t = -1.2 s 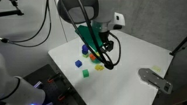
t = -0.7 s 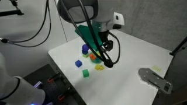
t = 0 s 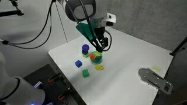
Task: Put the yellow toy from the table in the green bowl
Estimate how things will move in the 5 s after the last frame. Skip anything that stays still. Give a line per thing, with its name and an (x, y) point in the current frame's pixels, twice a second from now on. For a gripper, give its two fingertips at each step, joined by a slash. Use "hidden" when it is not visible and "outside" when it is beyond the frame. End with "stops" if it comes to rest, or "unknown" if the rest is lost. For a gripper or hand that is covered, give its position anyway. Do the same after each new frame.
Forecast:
yellow toy: (99, 68) (99, 68) (99, 68) (99, 68) (99, 68) (99, 68) (99, 68) (99, 68) (99, 68) (100, 67) (101, 64)
gripper: (102, 49)/(95, 42) (103, 58)/(98, 50) (103, 64)/(100, 57) (102, 65)/(101, 58) (102, 67)/(101, 60) (103, 71)/(102, 64) (104, 72)/(103, 65) (102, 71)/(102, 64) (100, 70)/(100, 64) (101, 70)/(101, 65) (103, 67)/(103, 63)

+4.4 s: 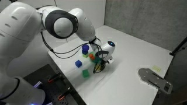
yellow toy: (99, 68) (100, 64) (101, 61) (97, 57) (94, 55) (94, 55) stops
gripper: (100, 70)/(101, 64) (102, 68)/(102, 64) (105, 62)/(105, 58) (102, 58)/(102, 55) (97, 55)/(97, 52) (98, 55)/(96, 53) (98, 56)/(97, 53) (100, 56)/(97, 52) (101, 54)/(97, 49) (99, 54)/(93, 49) (93, 49)/(86, 45)

